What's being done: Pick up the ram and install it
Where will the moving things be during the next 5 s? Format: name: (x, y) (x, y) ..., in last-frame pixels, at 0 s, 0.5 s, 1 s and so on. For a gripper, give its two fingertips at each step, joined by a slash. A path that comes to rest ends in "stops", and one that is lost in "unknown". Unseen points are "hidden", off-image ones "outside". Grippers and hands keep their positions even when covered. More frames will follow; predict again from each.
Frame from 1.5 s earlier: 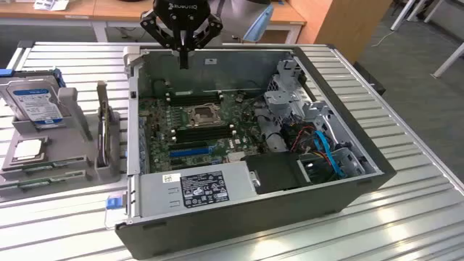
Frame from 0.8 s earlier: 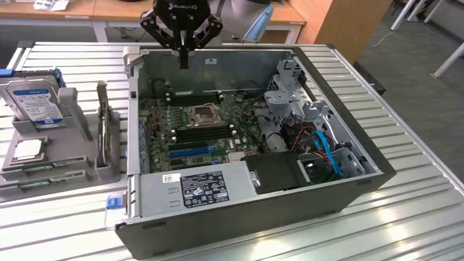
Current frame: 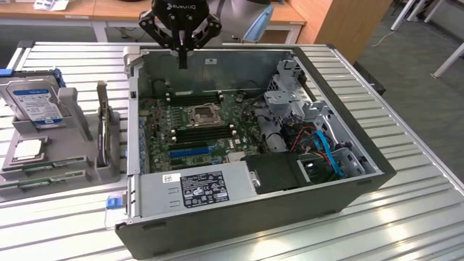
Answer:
black two-finger Robotiq gripper: (181, 68)/(186, 68) (176, 68)/(181, 68) (172, 69)/(176, 69) (167, 69)/(172, 69) (163, 69)/(168, 69) (158, 69)/(163, 69) (153, 69)/(158, 69) (148, 69)/(153, 69) (143, 70)/(148, 70) (138, 70)/(143, 70) (134, 70)/(139, 70)

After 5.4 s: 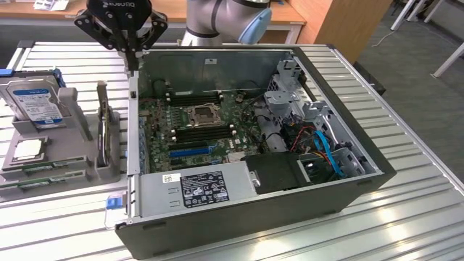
black two-finger Robotiq gripper: (131, 70)/(136, 70) (128, 70)/(133, 70) (125, 70)/(130, 70) (123, 71)/(128, 71) (121, 71)/(126, 71) (119, 71)/(124, 71) (116, 72)/(121, 72) (114, 72)/(119, 72) (110, 72)/(115, 72) (103, 73)/(109, 72) (97, 73)/(103, 73)

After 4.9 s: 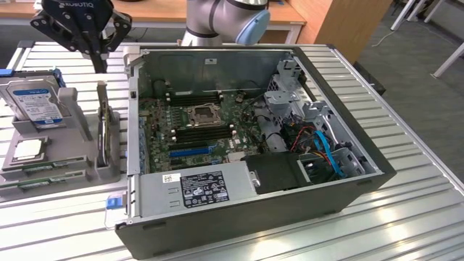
black two-finger Robotiq gripper: (98, 73)/(104, 73) (93, 73)/(98, 73) (87, 73)/(93, 73) (82, 73)/(88, 73) (77, 74)/(83, 73) (72, 74)/(78, 74) (67, 75)/(73, 74) (62, 75)/(67, 74) (56, 75)/(62, 75) (51, 75)/(57, 75) (46, 75)/(52, 75)

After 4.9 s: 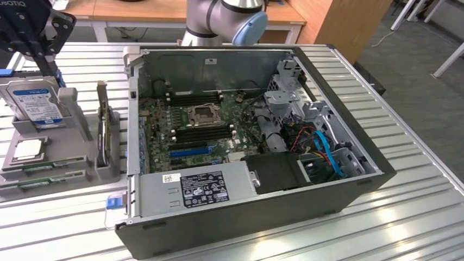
black two-finger Robotiq gripper: (47, 75)/(53, 75) (42, 76)/(48, 75) (38, 76)/(43, 75) (33, 76)/(39, 76) (29, 77)/(35, 76) (26, 77)/(32, 76) (25, 77)/(31, 76) (23, 77)/(28, 77) (19, 77)/(25, 77) (15, 77)/(21, 77) (11, 77)/(17, 77)

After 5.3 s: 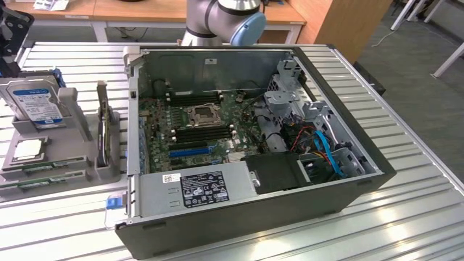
black two-finger Robotiq gripper: (9, 78)/(14, 77) (9, 78)/(14, 77) (8, 78)/(14, 77) (7, 78)/(13, 78) (5, 80)/(11, 80) (3, 82)/(9, 82) (2, 84)/(8, 83) stops

